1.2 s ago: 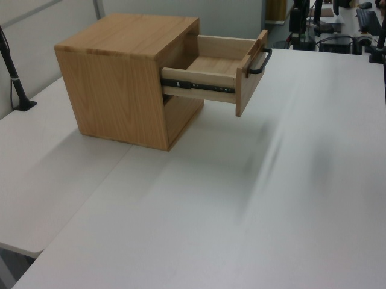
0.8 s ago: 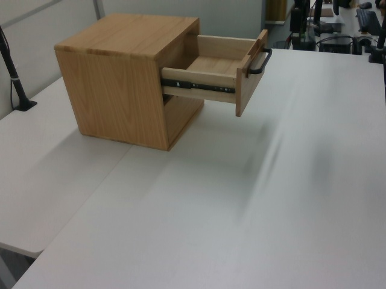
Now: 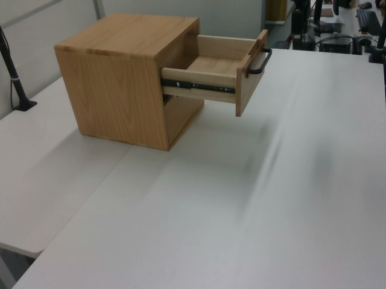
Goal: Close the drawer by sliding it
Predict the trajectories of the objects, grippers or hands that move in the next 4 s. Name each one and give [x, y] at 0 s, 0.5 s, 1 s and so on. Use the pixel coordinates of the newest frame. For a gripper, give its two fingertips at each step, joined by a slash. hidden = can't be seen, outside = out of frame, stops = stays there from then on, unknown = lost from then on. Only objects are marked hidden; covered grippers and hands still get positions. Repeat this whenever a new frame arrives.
wooden drawer with black handle: [216, 72] [216, 72] [216, 72] [214, 71] [194, 69] [168, 65] [151, 63] [144, 62] [144, 62]
gripper: [303, 34]/[298, 46] [301, 41]/[299, 48] [298, 49]/[297, 51] [277, 64]/[277, 65] [245, 71]/[245, 72] [215, 76]/[214, 77] [194, 71]/[193, 72] [189, 66]/[188, 67] [210, 54]/[208, 55]

